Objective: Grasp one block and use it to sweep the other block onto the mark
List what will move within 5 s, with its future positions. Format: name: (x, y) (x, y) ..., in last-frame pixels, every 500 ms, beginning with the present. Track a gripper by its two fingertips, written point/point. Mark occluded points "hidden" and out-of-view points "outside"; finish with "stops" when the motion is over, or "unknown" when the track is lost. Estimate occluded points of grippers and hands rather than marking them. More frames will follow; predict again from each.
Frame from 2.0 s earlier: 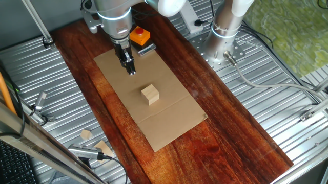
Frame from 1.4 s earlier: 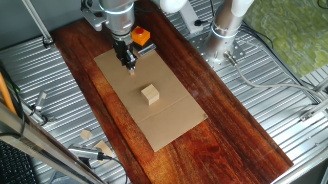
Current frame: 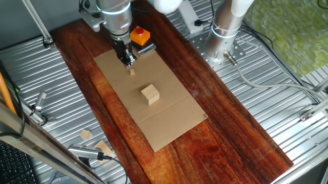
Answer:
small wooden block: (128, 66) (126, 62) (124, 58) (125, 60) stops
robot gripper: (126, 66)/(131, 64) (124, 61)/(129, 59) (122, 58)/(127, 55) (123, 59)/(129, 57) (125, 60)/(130, 58) stops

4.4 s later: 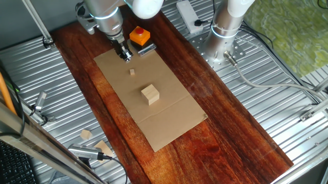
small wooden block: (128, 61) (127, 61) (129, 66) (129, 67) stops
robot gripper: (126, 61)/(131, 59) (125, 61)/(130, 59) (127, 66)/(131, 64) (128, 67)/(132, 65) stops

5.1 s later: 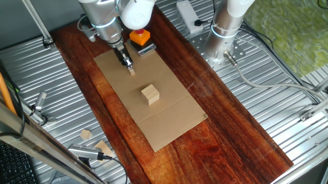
small wooden block: (130, 68) (131, 68) (131, 68) (131, 68) (131, 68) (131, 68) (131, 68) (132, 70) (133, 73) (136, 77) (139, 82)
small wooden block: (132, 72) (133, 72) (133, 72) (133, 72) (133, 72) (133, 72) (133, 72) (133, 73) (135, 76) (138, 80) (141, 85)
robot gripper: (128, 68)/(132, 66) (129, 69)/(133, 66) (129, 69)/(133, 66) (129, 69)/(133, 66) (129, 69)/(133, 66) (129, 69)/(133, 66) (129, 69)/(134, 66) (130, 70)/(134, 67) (131, 72)/(135, 70) (133, 77)/(138, 75) (136, 82)/(141, 80)

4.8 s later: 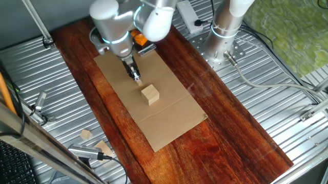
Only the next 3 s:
small wooden block: (138, 80) (140, 85) (141, 88) (142, 91) stops
robot gripper: (135, 80)/(140, 78) (138, 85)/(142, 83) (139, 89)/(144, 87) (140, 92)/(145, 89) stops

